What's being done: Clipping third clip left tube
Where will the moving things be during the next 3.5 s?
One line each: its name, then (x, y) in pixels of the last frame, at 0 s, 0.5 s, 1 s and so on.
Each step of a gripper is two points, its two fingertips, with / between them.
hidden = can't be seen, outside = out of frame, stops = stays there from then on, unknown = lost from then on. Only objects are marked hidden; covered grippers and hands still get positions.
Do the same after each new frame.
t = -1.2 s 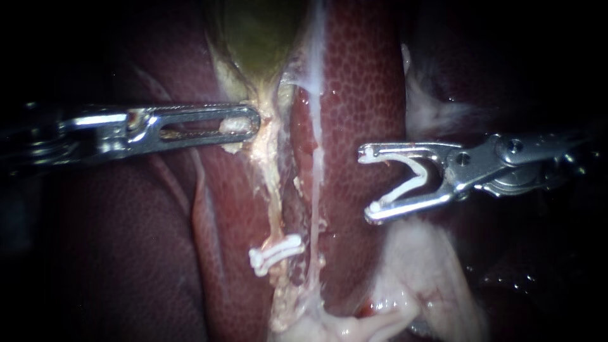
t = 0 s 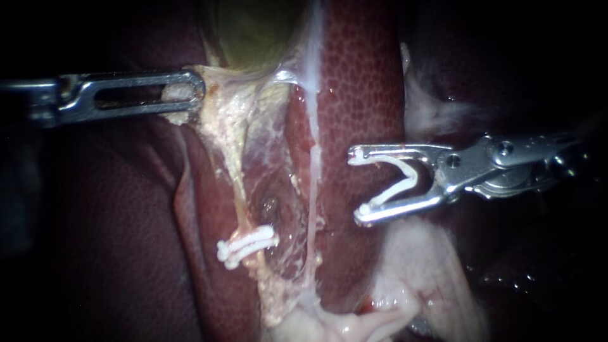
white surgical clip: (388, 180) (324, 187) (269, 199) (247, 217) (227, 219) (227, 219) (225, 217) (222, 215)
right gripper: (349, 154)/(356, 219) (287, 161)/(291, 223) (240, 174)/(236, 231) (218, 191)/(210, 256) (192, 197)/(197, 254) (193, 198)/(199, 250) (191, 203)/(195, 240) (188, 208)/(190, 231)

